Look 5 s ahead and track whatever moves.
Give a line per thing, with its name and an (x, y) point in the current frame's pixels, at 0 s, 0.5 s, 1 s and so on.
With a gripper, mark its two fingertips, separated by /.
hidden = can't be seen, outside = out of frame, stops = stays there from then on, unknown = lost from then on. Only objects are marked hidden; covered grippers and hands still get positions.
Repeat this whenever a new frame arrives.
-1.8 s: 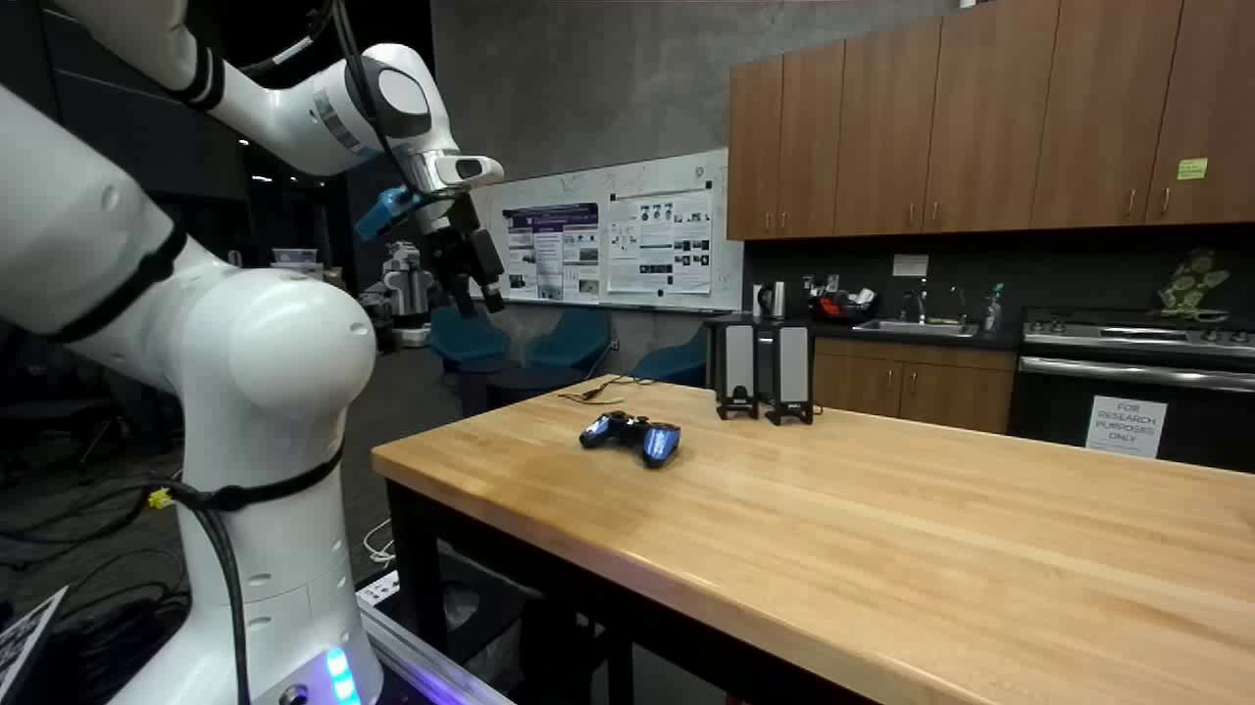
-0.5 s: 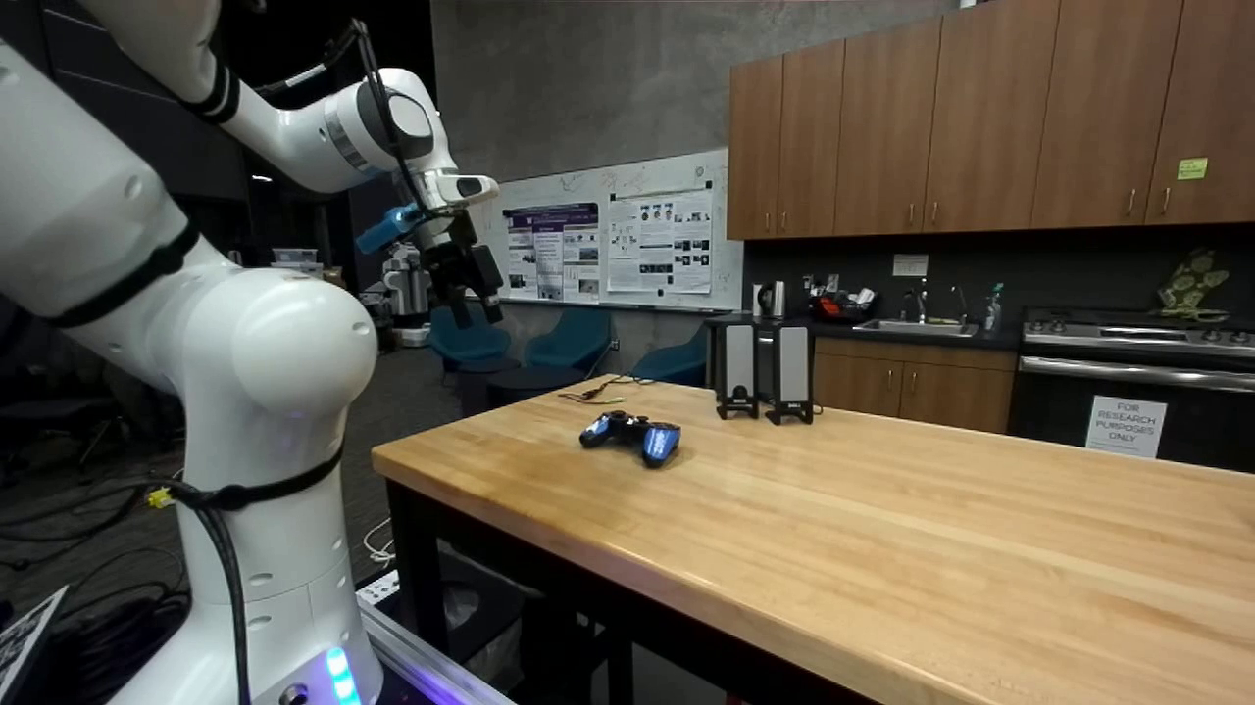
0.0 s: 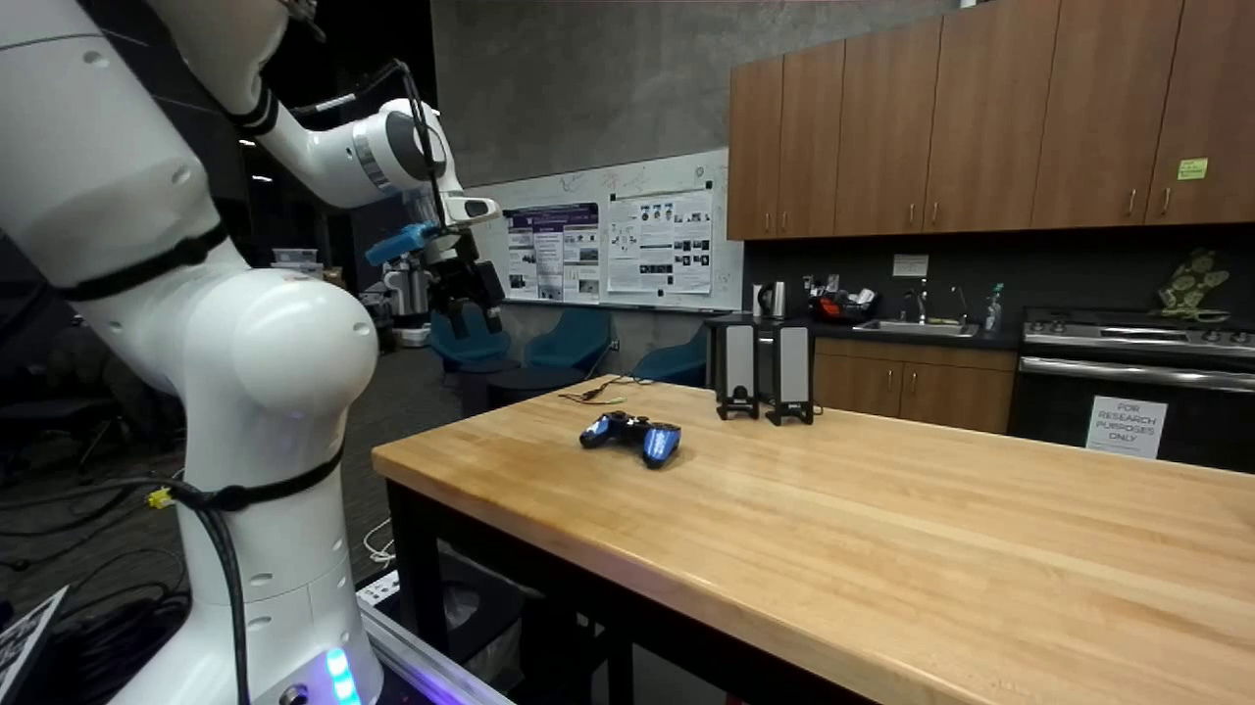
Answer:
gripper: (497, 334)/(465, 339) (513, 347)/(478, 353) (522, 355)/(487, 359) (534, 357)/(499, 361) stops

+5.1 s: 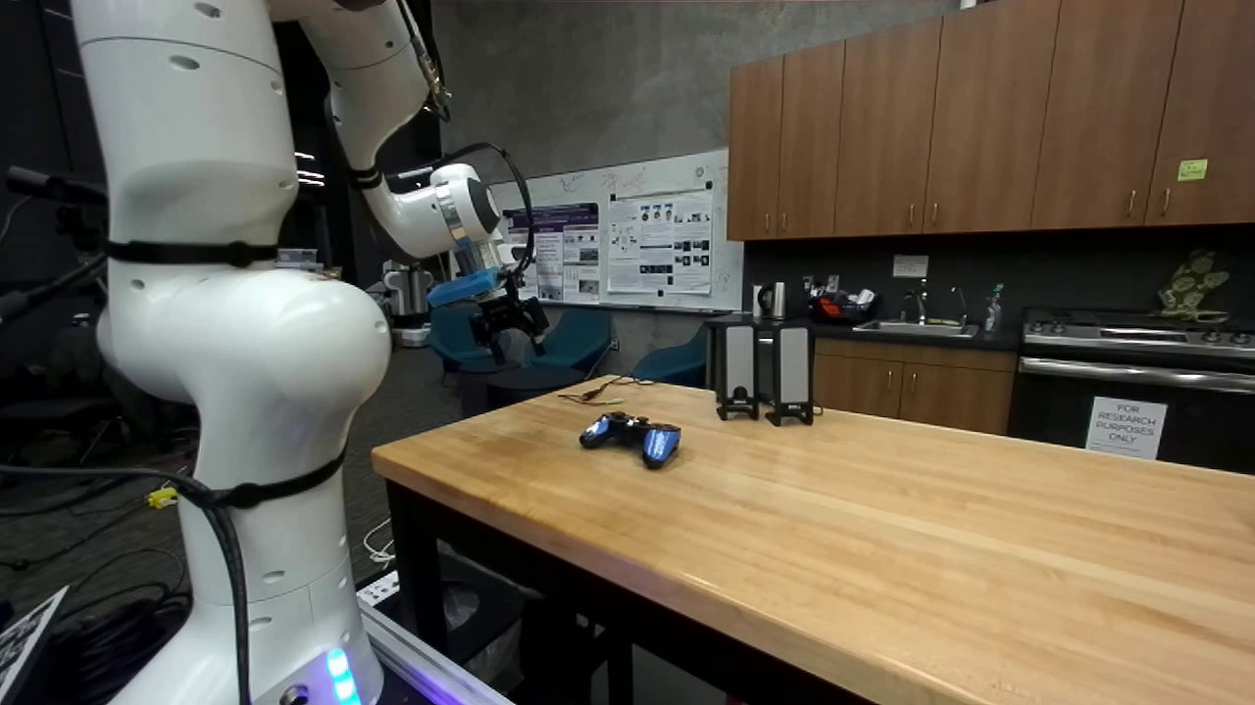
gripper: (541, 356)/(504, 364) (541, 356)/(504, 364) (541, 356)/(504, 364) (541, 360)/(505, 367) (553, 358)/(518, 364) (574, 362)/(539, 369) (583, 372)/(547, 378) (583, 372)/(547, 378) (586, 393)/(550, 395) (595, 379)/(560, 380) (599, 384)/(563, 385)

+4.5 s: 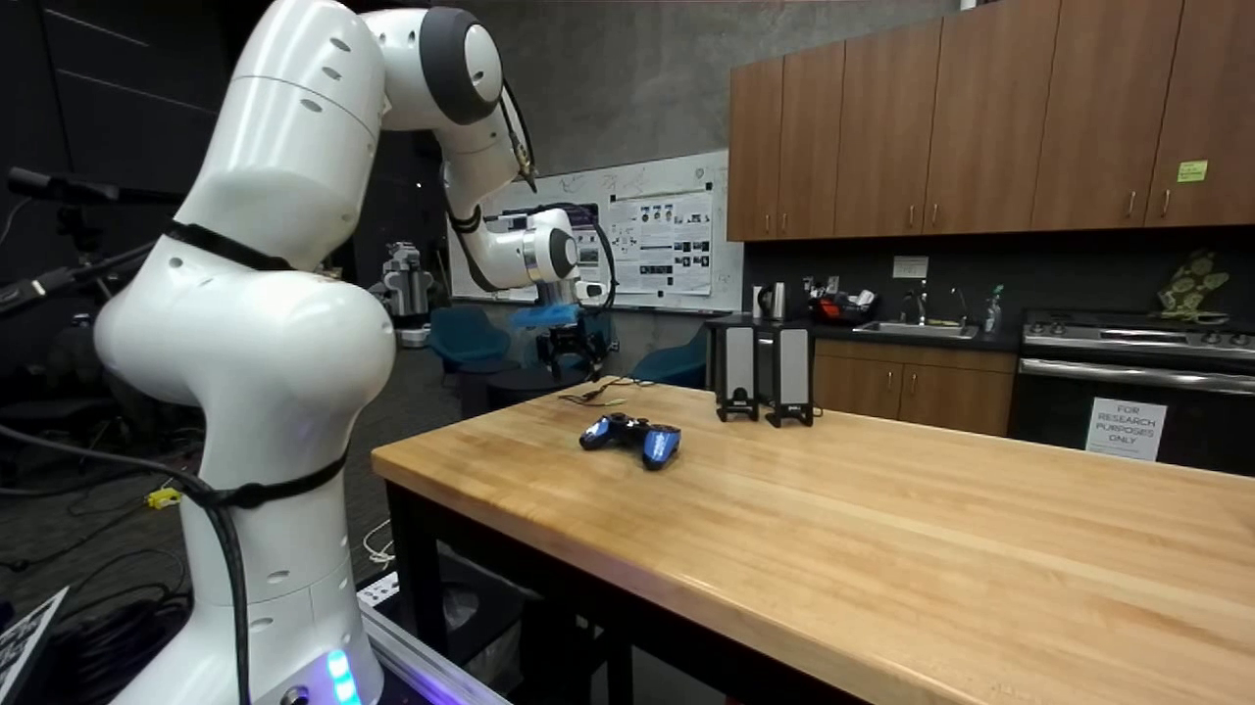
black power cord: (594, 394) (594, 394) (594, 394) (594, 394) (594, 392) (596, 388) (593, 389) (587, 390) (579, 392) (568, 393) (558, 394)
gripper: (595, 380)/(559, 380) (599, 384)/(563, 384) (599, 390)/(564, 389) (592, 396)/(575, 395) (587, 395)/(579, 394) (585, 385)/(578, 384) (574, 390)/(567, 390) (555, 389)/(547, 389) (529, 390)/(520, 390) (501, 384)/(492, 385) (485, 365)/(476, 366)

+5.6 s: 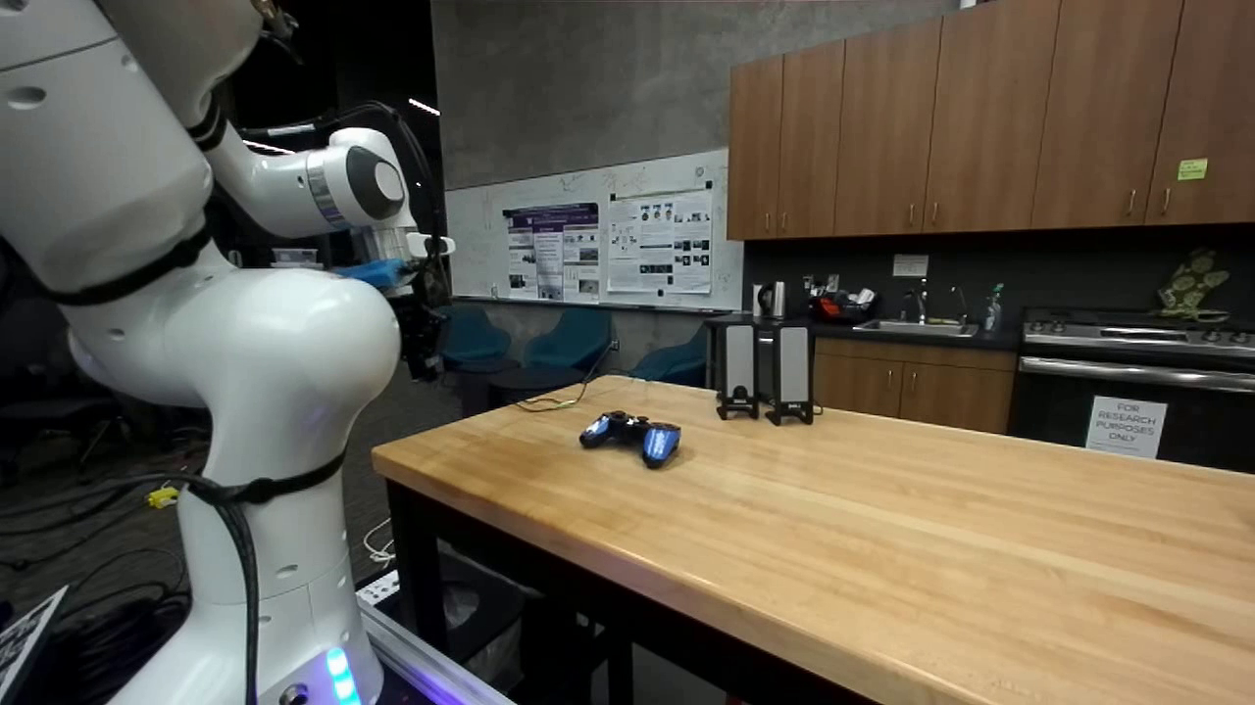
black power cord: (543, 396) (533, 402) (520, 407) (524, 406) (528, 404) (555, 393) (578, 386) stops
gripper: (433, 382)/(424, 382) (402, 417)/(393, 418) (384, 437)/(374, 437) (370, 447)/(360, 448) (351, 458)/(337, 457) (365, 454)/(326, 452) (405, 430)/(359, 429) (443, 399)/(398, 403) (476, 374)/(435, 382) (511, 367)/(473, 374) (545, 367)/(510, 374)

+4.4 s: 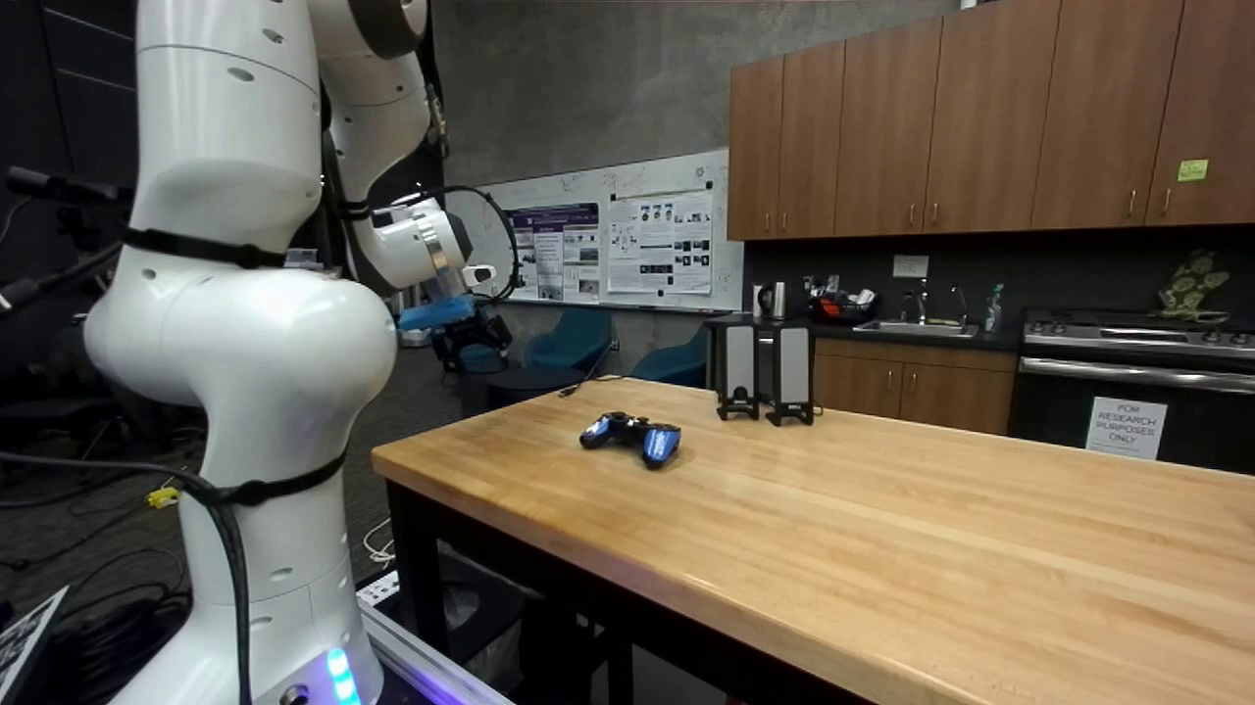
gripper: (504, 367)/(465, 375) (539, 367)/(504, 373) (565, 371)/(531, 376) (576, 379)/(543, 382) (578, 390)/(552, 391) (570, 391)/(563, 391) (572, 394)/(565, 394) (566, 406)/(558, 406) (555, 419)/(546, 419) (534, 420)/(525, 419) (520, 402)/(511, 401)

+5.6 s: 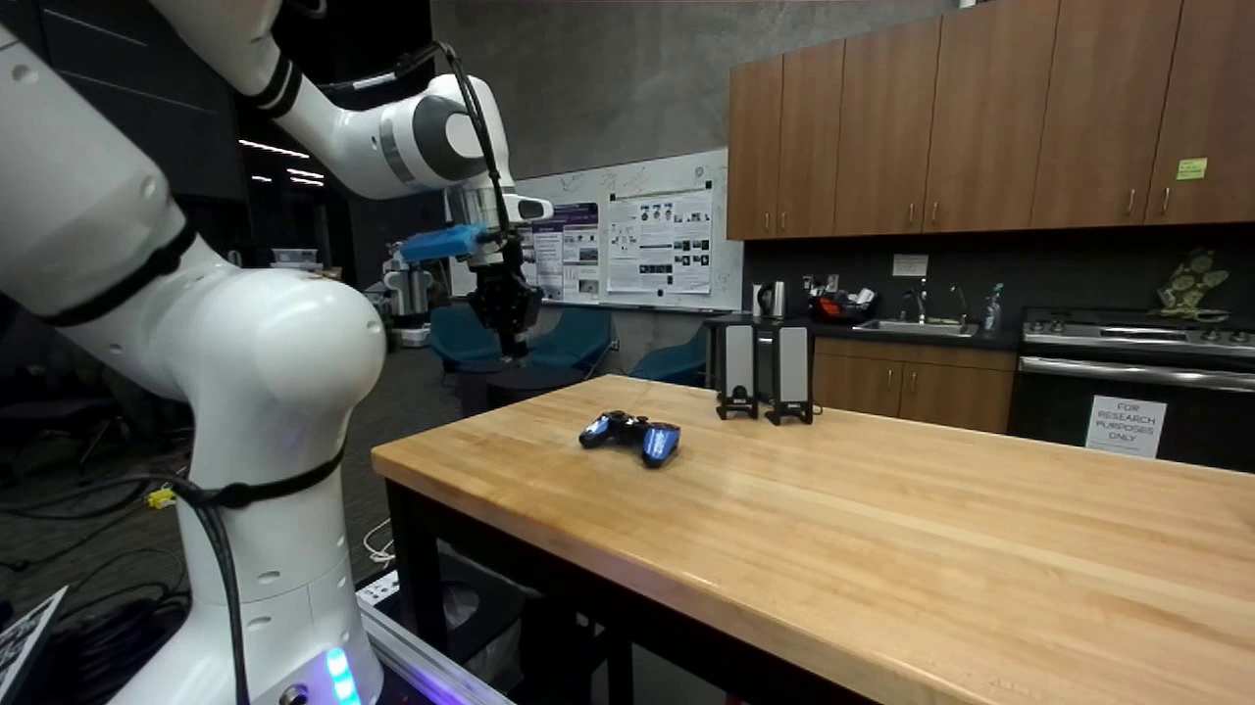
black power cord: (567, 368) (556, 385) (559, 421) (563, 434) (586, 415) (625, 389) stops
gripper: (522, 360)/(513, 359) (491, 385)/(482, 386) (478, 434)/(467, 434) (486, 462)/(474, 463) (502, 469)/(473, 472) (527, 453)/(474, 458) (535, 429)/(489, 433) (545, 390)/(507, 392) (570, 360)/(539, 360) (617, 348)/(589, 350) (660, 353)/(633, 357)

